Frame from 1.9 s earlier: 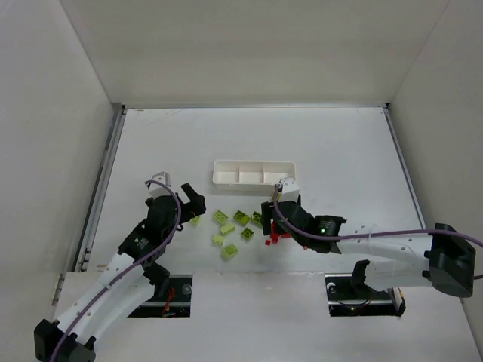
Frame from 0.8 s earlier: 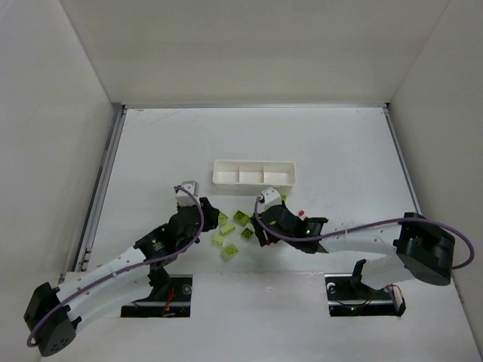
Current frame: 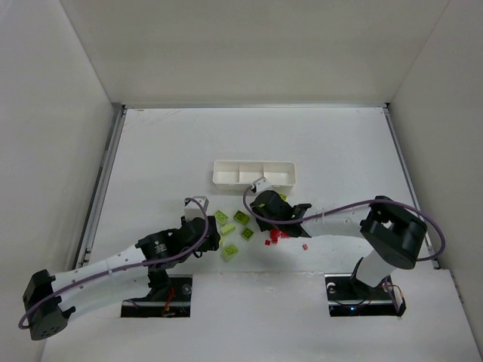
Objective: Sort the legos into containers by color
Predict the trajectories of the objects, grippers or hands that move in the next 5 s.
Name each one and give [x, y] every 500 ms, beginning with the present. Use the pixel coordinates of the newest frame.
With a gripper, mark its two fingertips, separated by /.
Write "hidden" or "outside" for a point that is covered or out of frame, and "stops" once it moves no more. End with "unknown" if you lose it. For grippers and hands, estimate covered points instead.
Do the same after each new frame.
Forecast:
long dark green brick: hidden [285, 167] [280, 174] [277, 178] stops
small light green brick: [218, 240] hidden hidden hidden hidden hidden [254, 177] stops
robot's left gripper: [205, 235]/[219, 236] [210, 237]/[226, 239] [211, 238]/[227, 239] [215, 238]/[223, 239] [224, 204]/[233, 205] [250, 171]/[258, 171] [244, 173]/[259, 173] [217, 207]/[234, 208] [215, 235]/[234, 238] [216, 247]/[236, 254] [214, 249]/[233, 256]
robot's right gripper: [258, 220]/[265, 216] [274, 182]/[282, 180] [278, 171]/[294, 170] [271, 190]/[287, 186] [275, 203]/[288, 201] [278, 201]/[294, 199] [274, 205]/[295, 202] [268, 199]/[289, 199] [268, 197]/[281, 198] [268, 187]/[282, 187] [275, 168]/[292, 168]

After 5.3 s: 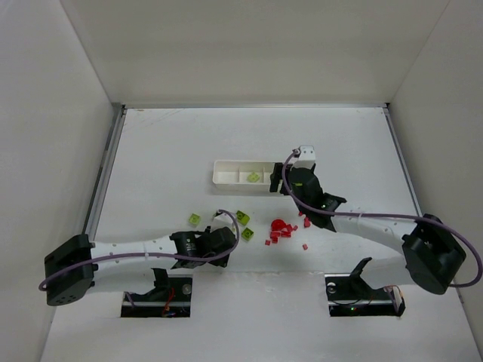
dark green square brick: [247, 235] [247, 235] [247, 235] [247, 235] hidden hidden [263, 192] hidden [271, 173] stops
robot's left gripper: [218, 253]/[227, 256] [231, 219]/[239, 220] [244, 177]/[252, 176] [244, 172]/[257, 171] [203, 187]/[217, 183] [183, 211]/[198, 204] [187, 216]/[202, 210] [189, 218]/[204, 213] [193, 218]/[200, 216] [210, 186]/[218, 184] [243, 170]/[251, 168]
robot's right gripper: [272, 175]/[292, 174] [272, 203]/[279, 201] [270, 221]/[279, 219] [265, 225]/[279, 220] [242, 242]/[258, 231] [243, 236]/[249, 232] [271, 185]/[278, 184] [276, 174]/[293, 174] [261, 197]/[279, 192] [254, 223]/[266, 216] [257, 227]/[270, 220]

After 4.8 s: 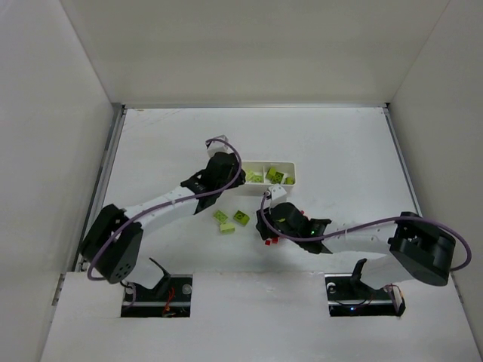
dark green brick: [241, 218] [241, 218] [240, 217] hidden [247, 199] hidden hidden hidden [279, 177] stops
robot's left gripper: [235, 175]/[243, 173] [242, 170]/[256, 167] [213, 183]/[224, 180] [200, 212]/[212, 210] [207, 222]/[220, 221] [213, 229]/[230, 230] [217, 227]/[236, 229] [217, 228]/[234, 230] [222, 225]/[236, 226] [228, 221]/[242, 222] [239, 178]/[253, 178]
robot's right gripper: [257, 226]/[269, 219] [255, 226]/[270, 218] [244, 224]/[259, 216] [237, 222]/[251, 213] [235, 216]/[242, 212] [263, 177]/[271, 175] [274, 176]/[290, 173] [269, 179]/[288, 176] [264, 195]/[283, 191] [272, 198]/[291, 195] [278, 204]/[296, 203]

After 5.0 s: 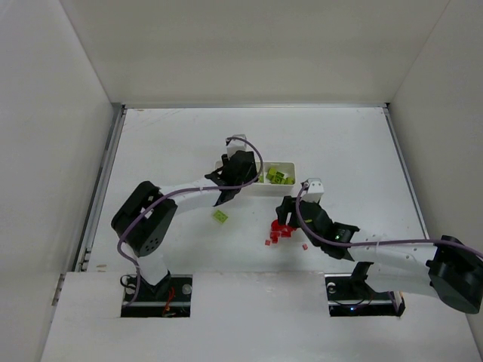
light green studded brick: [220, 216] [220, 216] [220, 216] [220, 216] hidden hidden hidden [289, 172] stops
robot's left gripper: [241, 171]/[254, 170] [241, 167]/[259, 165] [221, 160]/[239, 157] [189, 198]/[205, 192] [185, 207]/[198, 202] [214, 217]/[226, 216] [249, 228]/[263, 232] [263, 235]/[275, 241] [270, 236]/[279, 241] [270, 231]/[275, 233] [243, 195]/[249, 196]
robot's right gripper: [277, 208]/[295, 206] [274, 212]/[293, 210] [258, 215]/[270, 211] [220, 233]/[237, 220] [215, 216]/[220, 213] [265, 165]/[273, 164] [277, 171]/[290, 171] [282, 173]/[294, 173] [296, 192]/[309, 195] [288, 217]/[300, 219] [278, 229]/[295, 229]

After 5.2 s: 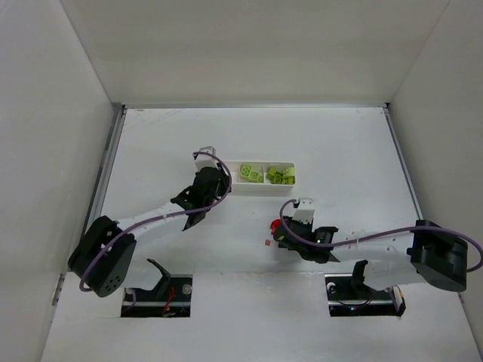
robot's left gripper: [223, 178]/[229, 178] [224, 167]/[231, 165] [220, 165]/[231, 163] [209, 203]/[218, 202] [227, 230]/[236, 232] [257, 241]/[267, 245] [265, 241]/[273, 244] [269, 240]/[274, 243] [263, 237]/[267, 239] [243, 197]/[248, 197] [229, 177]/[233, 176]
robot's right gripper: [281, 236]/[294, 236] [281, 233]/[289, 233] [276, 226]/[284, 226] [236, 176]/[244, 175] [220, 171]/[233, 169] [266, 176]/[272, 176] [296, 201]/[302, 202] [301, 205]/[307, 207] [302, 218]/[313, 221] [306, 216]/[316, 218] [303, 220]/[312, 222]

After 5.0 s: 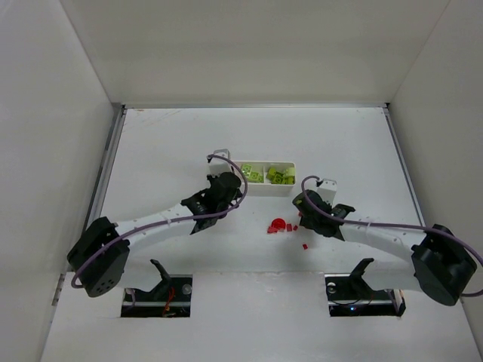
robot's left gripper: [232, 181]/[236, 180] [226, 172]/[230, 171] [225, 171]/[235, 169] [212, 163]/[226, 160] [211, 177]/[227, 174] [214, 176]/[230, 172] [210, 177]/[224, 171] [209, 177]/[223, 170] [213, 180]/[222, 176] [251, 223]/[264, 226] [267, 227]/[281, 232]
robot's right gripper: [306, 218]/[314, 220] [302, 221]/[307, 222] [298, 216]/[303, 217] [266, 189]/[270, 189] [251, 183]/[255, 183] [242, 180]/[246, 179] [230, 178]/[234, 177] [228, 176]/[232, 176] [229, 167]/[242, 168] [290, 195]/[295, 196] [301, 202]/[313, 206]

